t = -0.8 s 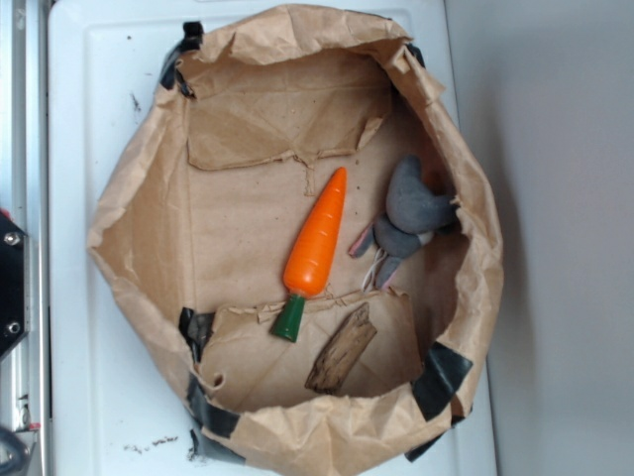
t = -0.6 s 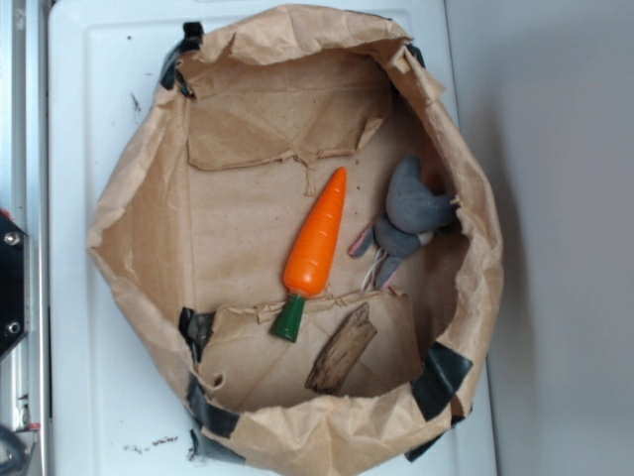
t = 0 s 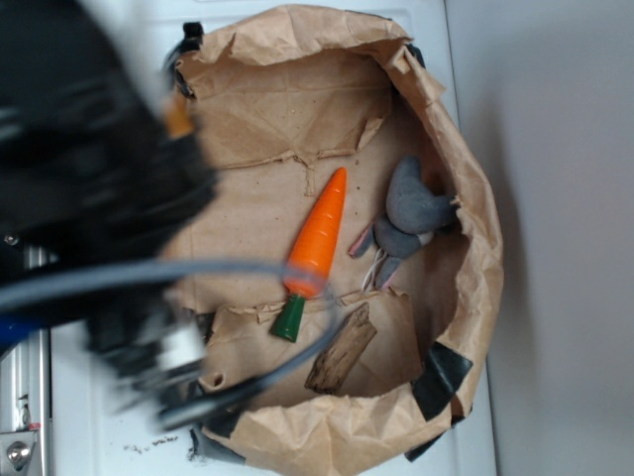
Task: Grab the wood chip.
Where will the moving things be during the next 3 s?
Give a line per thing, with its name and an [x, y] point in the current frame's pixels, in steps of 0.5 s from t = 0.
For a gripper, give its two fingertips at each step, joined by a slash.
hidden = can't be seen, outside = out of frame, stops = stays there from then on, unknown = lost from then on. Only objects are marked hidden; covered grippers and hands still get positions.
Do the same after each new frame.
brown wood chip: [342, 350] [342, 350] [342, 350] hidden [342, 350] [329, 325] [315, 300]
orange toy carrot: [313, 252] [313, 252] [313, 252] [313, 252] [313, 252] [275, 246] [237, 240]
robot's right gripper: [108, 181]/[143, 316] [261, 191]/[335, 290] [285, 190]/[350, 277] [304, 243]/[355, 324] [329, 281]/[370, 362] [306, 306]/[327, 387] [297, 308]/[314, 358]

